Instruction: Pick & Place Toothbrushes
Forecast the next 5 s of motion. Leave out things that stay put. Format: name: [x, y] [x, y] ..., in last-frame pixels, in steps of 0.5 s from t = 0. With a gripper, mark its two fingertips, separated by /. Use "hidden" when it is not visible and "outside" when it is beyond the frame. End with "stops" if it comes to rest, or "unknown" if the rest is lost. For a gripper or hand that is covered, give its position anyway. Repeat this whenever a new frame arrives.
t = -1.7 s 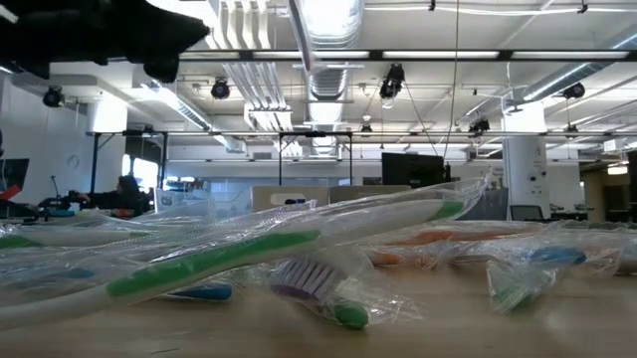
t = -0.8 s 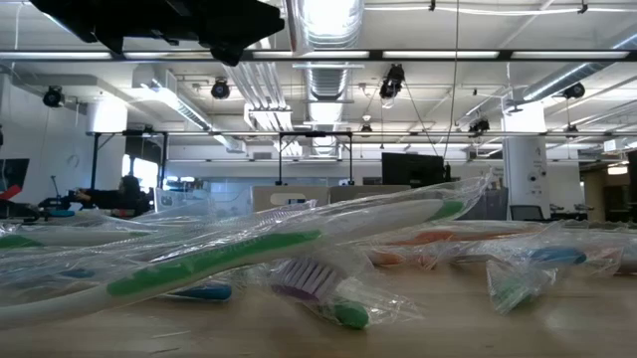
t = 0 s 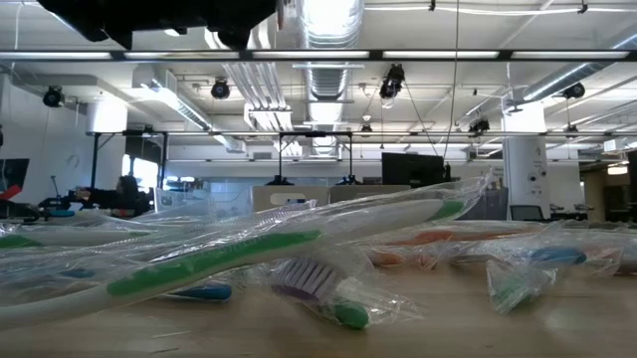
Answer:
wrapped purple and white toothbrush: [283, 6] [282, 6] [282, 6] [286, 17] [295, 50] [305, 95] [299, 128] [294, 155] [293, 174] [293, 179] [292, 188]
robot's left gripper: outside outside outside outside [293, 57]/[295, 54] [298, 108]/[301, 106] [287, 136]/[291, 136] [281, 169]/[285, 168] [281, 181]/[286, 180] [278, 184]/[283, 184] [279, 193]/[284, 193]
robot's right gripper: outside outside outside outside [480, 77]/[494, 73] [492, 86]/[498, 82] [491, 88]/[494, 87] [489, 89]/[493, 86] [485, 90]/[493, 86] [483, 90]/[493, 85] [479, 91]/[492, 84]

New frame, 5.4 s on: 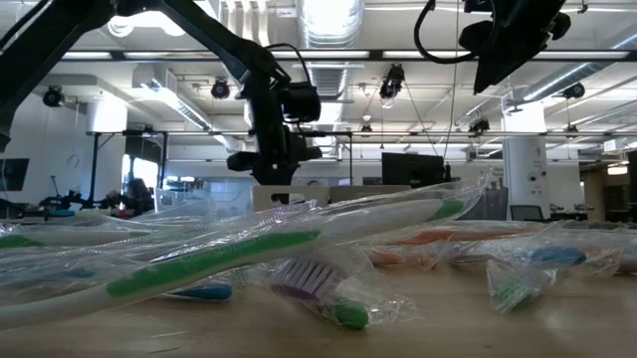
robot's left gripper: [277, 205]/[282, 205] [277, 213]/[281, 213] [278, 213]/[285, 213] [276, 213]/[290, 212] [275, 181]/[287, 179] [270, 140]/[282, 135] [272, 89]/[282, 80] [273, 48]/[278, 32] [254, 51]/[254, 33] [220, 83]/[214, 64] [205, 85]/[187, 54]

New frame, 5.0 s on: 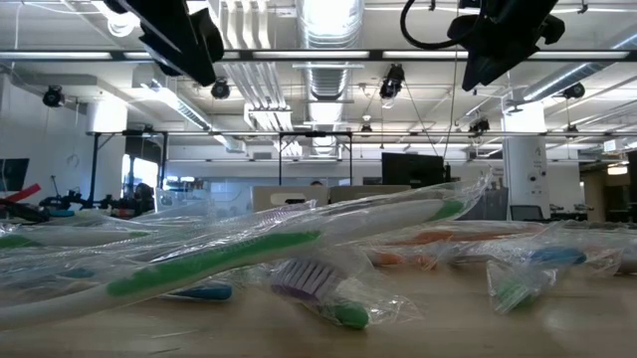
wrapped green and white toothbrush: [62, 238] [62, 238] [62, 238] [62, 238] [62, 238] [85, 246] [95, 249] [102, 248] [176, 159] [251, 71] [247, 83]
robot's left gripper: [205, 85]/[187, 54] [173, 138]/[157, 109] [138, 173]/[116, 151] [140, 203]/[119, 187] [129, 219]/[108, 207] [104, 262]/[79, 256] [103, 268]/[85, 264] [103, 262]/[97, 260] [162, 140]/[157, 133] [234, 74]/[235, 70] [224, 99]/[226, 98]

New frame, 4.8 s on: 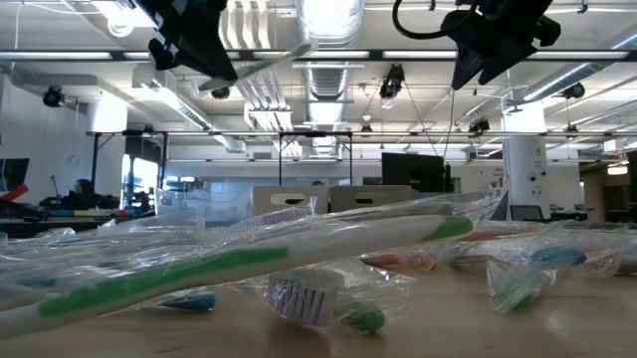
wrapped green and white toothbrush: [257, 67] [234, 108] [217, 126] [204, 153] [204, 175] [207, 194] [207, 210] [207, 218] [207, 223] stops
robot's left gripper: [231, 84]/[233, 82] [213, 121]/[215, 120] [196, 132]/[197, 132] [184, 154]/[185, 155] [185, 178]/[185, 180] [189, 194]/[189, 196] [191, 211]/[191, 213] [192, 211]/[192, 216] [196, 194]/[197, 199] [226, 128]/[230, 126] [262, 70]/[261, 64]

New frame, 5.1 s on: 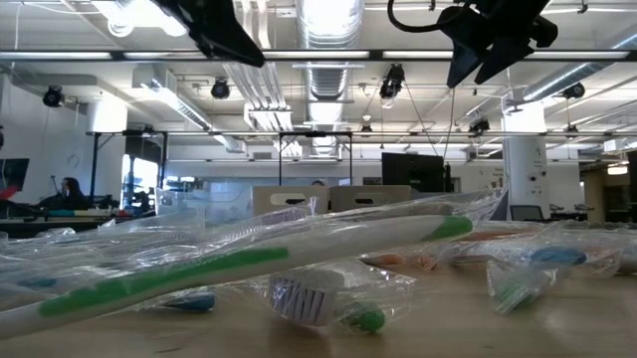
robot's left gripper: [261, 63]/[261, 59] [253, 45]/[249, 39] [243, 58]/[237, 51] [220, 37]/[214, 28] [203, 37]/[197, 30] [203, 40]/[196, 35] [202, 55]/[196, 55] [204, 40]/[198, 38] [204, 41]/[198, 39] [203, 52]/[196, 51] [202, 57]/[195, 55]
robot's right gripper: [451, 86]/[476, 83] [453, 86]/[475, 83] [454, 85]/[473, 84] [451, 85]/[472, 83] [448, 85]/[474, 83] [438, 81]/[469, 82] [422, 72]/[457, 79] [413, 62]/[443, 68] [385, 32]/[405, 34] [387, 50]/[394, 52] [433, 59]/[430, 65]

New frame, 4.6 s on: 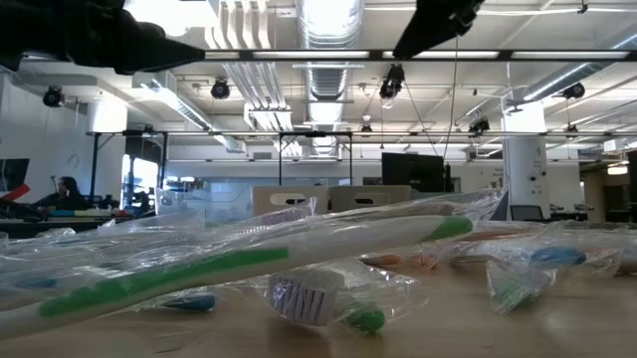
wrapped blue and white toothbrush: [587, 242] [587, 242] [587, 242] [587, 242] [587, 242] [587, 242] [591, 240] [596, 237] [593, 206] [566, 162] [548, 138]
wrapped orange and white toothbrush: [597, 257] [597, 257] [597, 257] [597, 257] [597, 257] [597, 257] [592, 251] [582, 241] [557, 208] [521, 191] [497, 226]
robot's left gripper: [202, 54]/[196, 54] [202, 57]/[195, 56] [202, 60]/[195, 58] [199, 77]/[192, 73] stops
robot's right gripper: [398, 56]/[403, 59] [446, 68]/[441, 74] [573, 102]/[560, 104] outside outside outside outside outside outside [634, 179]/[633, 177] [604, 163]/[603, 162]

